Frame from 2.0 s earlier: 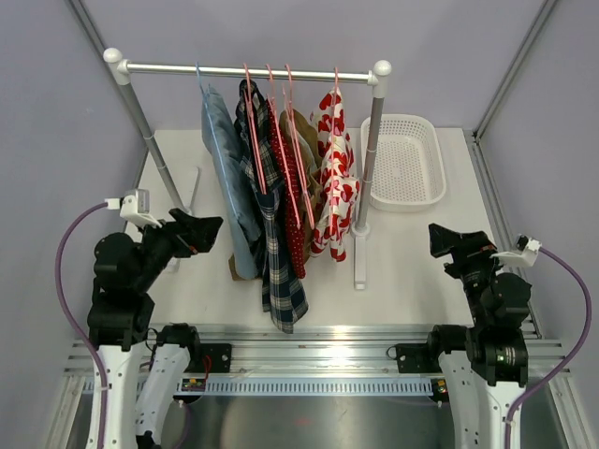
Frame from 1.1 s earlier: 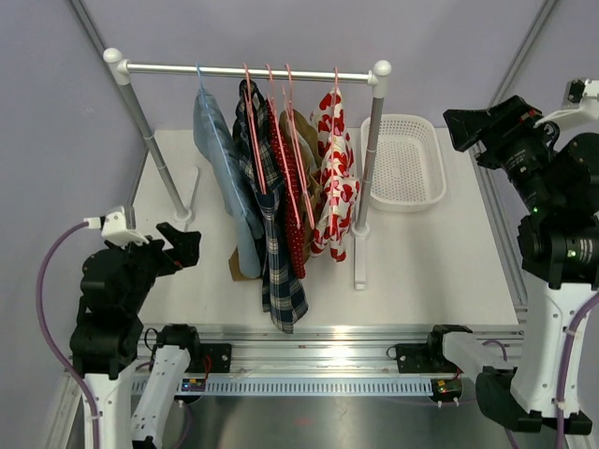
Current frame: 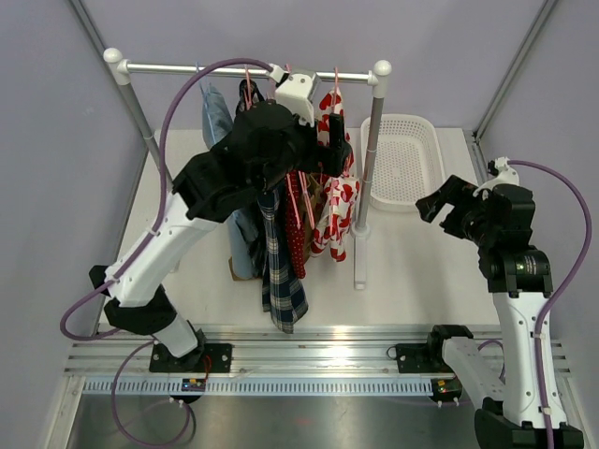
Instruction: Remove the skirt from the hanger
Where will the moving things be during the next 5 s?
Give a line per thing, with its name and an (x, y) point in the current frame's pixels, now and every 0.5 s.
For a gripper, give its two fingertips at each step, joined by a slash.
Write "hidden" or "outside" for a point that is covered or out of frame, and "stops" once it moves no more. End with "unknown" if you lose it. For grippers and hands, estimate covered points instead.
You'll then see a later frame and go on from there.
white skirt with red flowers: (335, 180) (335, 180) (337, 180) (315, 194) (308, 203) (345, 198) (436, 249) (417, 163) (400, 161) (387, 166) (387, 166)
pink hanger: (333, 145) (333, 145) (335, 137) (313, 142) (299, 151) (270, 156) (259, 164) (266, 171) (279, 165) (313, 154) (321, 125)
robot's left gripper: (306, 137)/(348, 147) (327, 145)/(351, 150) (333, 139)/(334, 139) (300, 131)/(301, 132) (305, 141)/(306, 141) (270, 143)/(270, 143) (246, 155)/(246, 155) (233, 162)/(234, 163) (241, 162)/(242, 162) (313, 148)/(313, 148) (317, 109)/(318, 109)
robot's right gripper: (418, 202)/(448, 215) (420, 205)/(451, 217) (409, 209)/(438, 216) (365, 188)/(380, 179) (313, 214)/(316, 211) (417, 225)/(418, 224) (443, 163)/(444, 163) (487, 37)/(488, 37) (437, 80)/(438, 80) (391, 150)/(418, 163) (399, 168)/(426, 178)

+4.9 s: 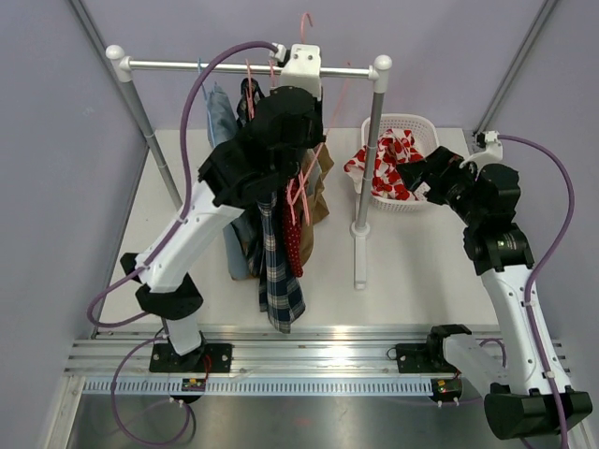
tan skirt: (306, 183) (306, 180) (307, 181) (307, 181) (307, 181) (308, 182) (312, 185) (318, 193) (318, 202) (313, 206) (309, 208)
red polka-dot skirt: (288, 191) (291, 185) (291, 185) (291, 185) (291, 185) (291, 185) (288, 185) (279, 191) (274, 192) stops
pink hanger: (315, 123) (355, 138) (357, 140) (358, 144) (359, 142) (359, 147) (359, 140) (361, 142) stops
pink hanger: (298, 146) (300, 142) (300, 144) (300, 145) (300, 145) (300, 144) (300, 141) (309, 139) (309, 138) (300, 141) (295, 142)
dark plaid skirt: (271, 210) (273, 206) (273, 206) (273, 206) (273, 206) (273, 206) (269, 206) (261, 212) (255, 212) (252, 210) (248, 208)
robot's left gripper: (313, 108)/(314, 108) (353, 136)/(358, 138) (325, 143)/(354, 149) (301, 135)/(322, 138) (301, 134)/(315, 135) (288, 134)/(307, 135) (300, 134)/(301, 134) (309, 130)/(310, 130) (308, 128)/(308, 128) (292, 131)/(293, 131) (293, 132)/(294, 132)
robot's right gripper: (399, 167)/(425, 177) (397, 181)/(423, 191) (397, 186)/(423, 195) (396, 189)/(423, 198) (396, 192)/(423, 201) (396, 193)/(423, 203) (395, 195)/(422, 204) (396, 173)/(422, 172) (329, 171)/(346, 143) (300, 226)/(331, 207) (281, 232)/(312, 210)

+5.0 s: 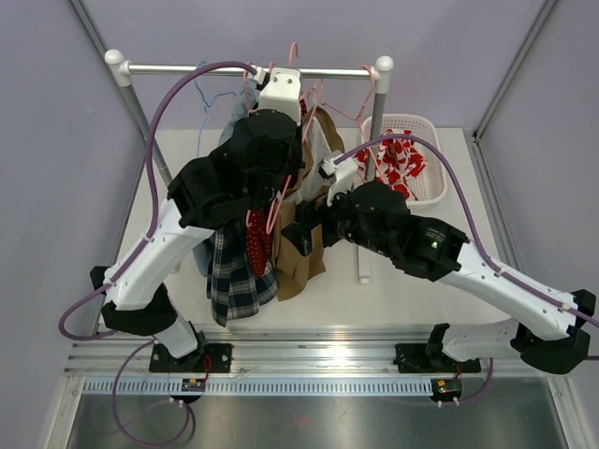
tan skirt: (309, 208) (310, 209) (313, 213) (301, 257) (305, 262) (314, 252) (315, 259) (318, 262) (323, 265) (330, 271) (342, 271)
red polka-dot skirt: (271, 189) (271, 189) (271, 189) (271, 190) (275, 188) (280, 184) (281, 182) stops
pink hanger: (295, 142) (299, 141) (302, 145) (308, 155) (306, 153) (293, 158) (266, 190) (244, 215) (265, 249) (263, 284) (250, 244)
robot's left gripper: (293, 132)/(293, 132) (297, 132)/(298, 132) (301, 133)/(302, 133) (310, 146)/(310, 146) (304, 126)/(305, 126) (292, 147)/(293, 147) (279, 203)/(280, 203) (245, 202)/(246, 202) (276, 226)/(277, 227) (267, 281)/(267, 281) (251, 238)/(252, 238)
robot's right gripper: (283, 230)/(315, 209) (294, 215)/(295, 215) (290, 227)/(290, 226) (285, 249)/(285, 248) (282, 269)/(283, 269) (285, 288)/(286, 288) (332, 211)/(332, 210) (343, 251)/(344, 250) (365, 255)/(366, 255) (373, 253)/(374, 253) (401, 251)/(402, 251)

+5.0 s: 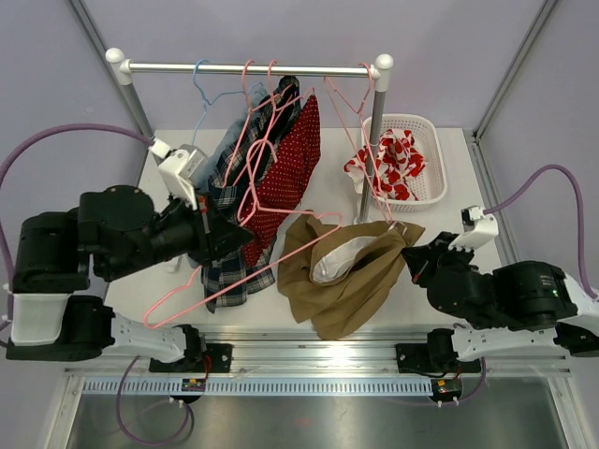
tan skirt: (343, 271) (435, 238) (509, 171) (483, 164) (512, 91) (439, 77) (407, 143) (403, 150) stops
pink hanger: (249, 241) (269, 227) (267, 217) (273, 204) (277, 203) (269, 206) (258, 206) (261, 205) (275, 211) (282, 207) (276, 198)
robot's left gripper: (255, 234)/(255, 235) (276, 218)/(277, 218) (267, 210)/(268, 211) (275, 197)/(276, 197) (282, 194)/(282, 194) (271, 200)/(271, 201) (259, 201)/(259, 201) (262, 198)/(263, 199) (278, 206)/(279, 206) (287, 201)/(288, 201) (279, 192)/(280, 192)
robot's right gripper: (403, 249)/(404, 249) (473, 161)/(474, 161) (561, 75)/(562, 75) outside outside outside/(477, 2) outside/(502, 19) (460, 17)/(457, 31) (475, 447)/(461, 326) (297, 298)/(347, 247) (331, 195)/(378, 187)

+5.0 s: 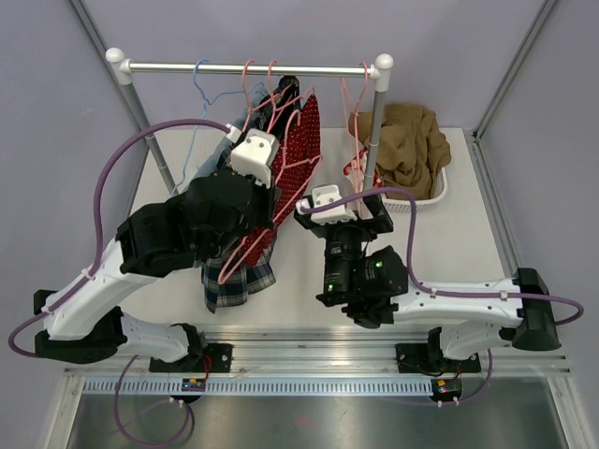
red polka-dot skirt: (283, 180) (283, 180) (283, 180) (283, 180) (283, 180) (283, 180) (283, 180) (283, 180) (283, 180) (279, 180) (261, 185)
pink hanger: (276, 197) (297, 143) (316, 140) (312, 146) (313, 147) (326, 144) (322, 144) (323, 139) (325, 140) (331, 140) (325, 139)
pink hanger: (275, 142) (275, 142) (275, 142) (275, 142) (275, 142) (275, 142) (275, 142) (275, 142) (275, 142) (274, 130) (251, 127)
robot's left gripper: (279, 190)/(280, 190) (301, 135)/(302, 135) (317, 134)/(318, 135) (313, 140)/(313, 140) (317, 143)/(318, 143) (301, 139)/(337, 151) (247, 136)/(287, 145) (245, 151)/(281, 159) (262, 151)/(272, 153) (271, 140)/(271, 140) (246, 132)/(247, 132)
robot's right gripper: (331, 197)/(376, 189) (324, 230)/(364, 218) (299, 247)/(316, 229) (312, 238)/(355, 211) (363, 229)/(410, 166) (374, 250)/(413, 203) (381, 254)/(416, 213) (378, 262)/(411, 223) (381, 264)/(413, 227) (382, 263)/(414, 228) (361, 273)/(396, 230)

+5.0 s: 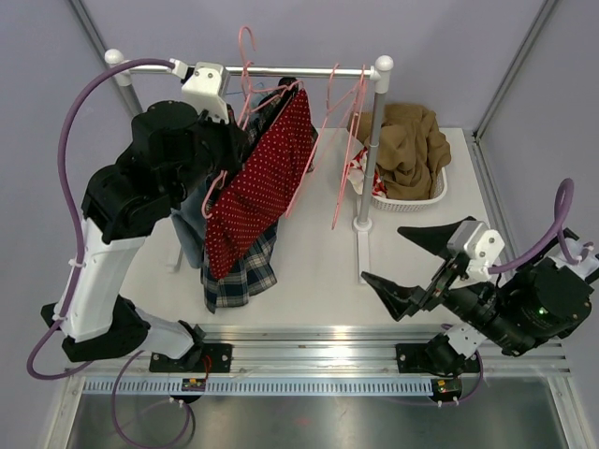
red polka-dot skirt: (260, 185) (258, 196) (254, 201) (259, 198) (259, 195) (256, 195) (256, 195) (253, 202) (241, 219) (235, 217) (208, 230)
pink hanger: (351, 144) (355, 142) (350, 142) (350, 142) (350, 142) (352, 142) (352, 142) (352, 142) (352, 140) (347, 132) (339, 123)
pink hanger: (325, 138) (329, 140) (329, 140) (333, 140) (330, 140) (330, 141) (332, 142) (329, 141) (328, 139) (324, 131) (314, 122)
pink hanger: (250, 127) (246, 138) (247, 145) (252, 142) (251, 140) (248, 139) (246, 139) (247, 139) (240, 127) (215, 106) (183, 122)
dark plaid skirt: (246, 202) (246, 202) (246, 202) (246, 202) (246, 202) (246, 202) (246, 202) (247, 200) (251, 191) (253, 183) (251, 168)
light blue denim skirt: (217, 176) (217, 176) (217, 176) (217, 176) (217, 176) (217, 176) (217, 176) (217, 176) (215, 173) (211, 167) (211, 159)
white and silver clothes rack: (259, 147) (259, 147) (259, 147) (259, 147) (259, 147) (259, 147) (259, 147) (259, 147) (257, 145) (254, 140) (246, 134)
robot's left gripper: (246, 134)/(246, 134) (243, 146)/(244, 146) (242, 152)/(243, 153) (249, 148)/(249, 148) (247, 148)/(248, 148) (243, 146)/(244, 146) (242, 147)/(242, 148) (239, 147)/(240, 147) (240, 124)/(241, 125) (200, 109)/(201, 110) (175, 142)/(175, 142)
robot's right gripper: (358, 273)/(393, 229) (267, 269)/(291, 233) (227, 259)/(257, 225) (222, 250)/(246, 226) (234, 238)/(237, 235) (248, 247)/(261, 235) (233, 243)/(235, 240) (237, 270)/(237, 269) (273, 326)/(274, 326) (271, 351)/(272, 350) (269, 339)/(269, 338)

